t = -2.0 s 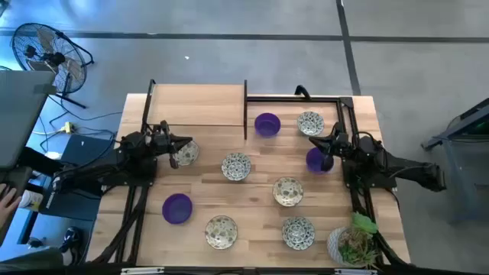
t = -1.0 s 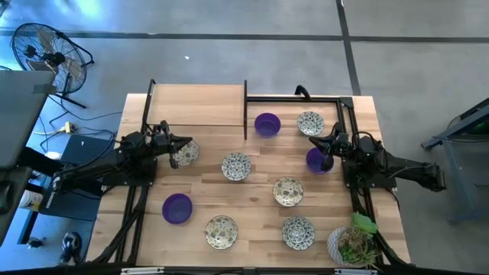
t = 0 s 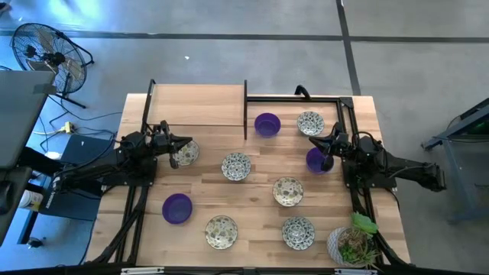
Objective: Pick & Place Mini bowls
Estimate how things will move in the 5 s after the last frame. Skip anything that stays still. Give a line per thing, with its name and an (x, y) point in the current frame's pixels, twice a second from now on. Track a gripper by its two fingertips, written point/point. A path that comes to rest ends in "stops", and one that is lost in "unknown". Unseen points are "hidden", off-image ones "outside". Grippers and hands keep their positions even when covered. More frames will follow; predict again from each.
robot's left gripper: (193, 140)/(193, 140) (193, 140)/(193, 140) (193, 140)/(193, 140) (194, 146)/(194, 146) (198, 144)/(198, 144) (195, 144)/(195, 145) (194, 156)/(192, 165) (189, 156)/(190, 165) (190, 157)/(191, 164) (190, 160)/(190, 160) (189, 165)/(189, 166)
robot's right gripper: (310, 138)/(310, 138) (310, 138)/(310, 138) (312, 132)/(312, 132) (312, 133)/(312, 133) (313, 131)/(313, 131) (319, 124)/(319, 124) (322, 121)/(322, 121) (322, 122)/(322, 122) (320, 125)/(320, 125) stops

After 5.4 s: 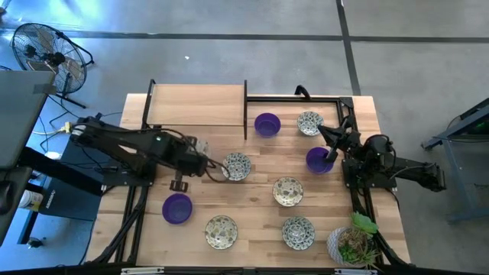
robot's left gripper: (193, 165)/(193, 165) (181, 126)/(181, 126) (169, 103)/(169, 104) (168, 103)/(168, 103) (166, 100)/(166, 100) (166, 102)/(166, 102) (165, 103)/(165, 104) (164, 104)/(164, 104) (163, 102)/(164, 105) (161, 105)/(162, 109) (159, 94)/(160, 99)

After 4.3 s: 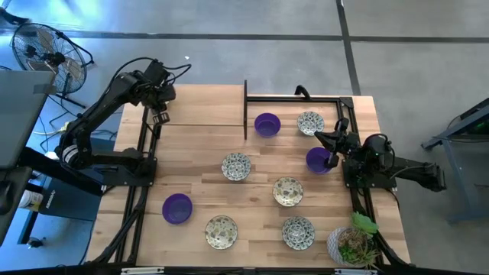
robot's left gripper: (162, 102)/(163, 106) (160, 101)/(161, 106) (169, 95)/(170, 99) (206, 113)/(206, 113) (230, 146)/(230, 146) (232, 161)/(232, 161) (231, 164)/(231, 164) (218, 173)/(218, 173) (199, 189)/(197, 190) (190, 196)/(186, 200) (192, 195)/(187, 200)

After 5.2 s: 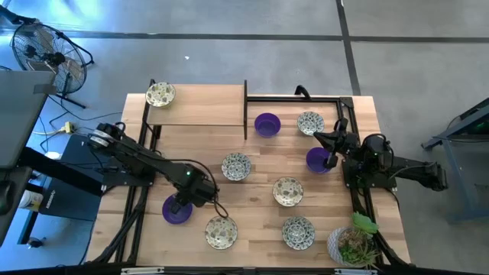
purple mini bowl: (177, 209) (182, 205) (186, 202) (189, 183) (189, 170) (191, 169) (192, 169) (190, 166) (190, 164) stops
robot's left gripper: (192, 195)/(186, 200) (188, 197)/(188, 198) (189, 190)/(189, 190) (191, 166)/(191, 166) (189, 154)/(189, 158) (196, 174)/(194, 178) (197, 182)/(194, 190) (194, 180)/(192, 187) (197, 180)/(195, 187) (193, 178)/(191, 185) (191, 175)/(190, 183)

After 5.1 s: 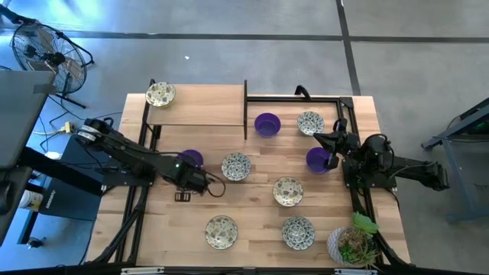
purple mini bowl: (190, 162) (191, 161) (195, 152) (199, 105) (195, 97) (194, 94) (194, 93) (194, 93) hidden hidden (193, 92)
robot's left gripper: (190, 173)/(189, 181) (192, 174)/(191, 178) (193, 167)/(193, 167) (197, 121)/(197, 121) (192, 108)/(192, 108) (193, 106)/(193, 106) (193, 106)/(193, 106) (192, 103)/(192, 105) (196, 97)/(195, 101) (223, 122)/(223, 123) (234, 157)/(234, 157)

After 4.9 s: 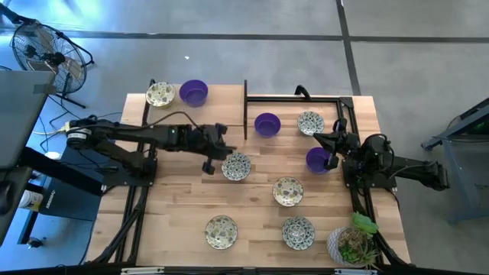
blue-and-white patterned mini bowl: (236, 167) (236, 167) (236, 167) (236, 167) (235, 163) (231, 147) (227, 105) (226, 93) stops
robot's left gripper: (233, 152)/(233, 153) (231, 173)/(228, 177) (232, 175)/(228, 182) (230, 174)/(228, 179) (227, 174)/(227, 174) (221, 165)/(221, 165) (221, 117)/(221, 118) (222, 104)/(222, 105) stops

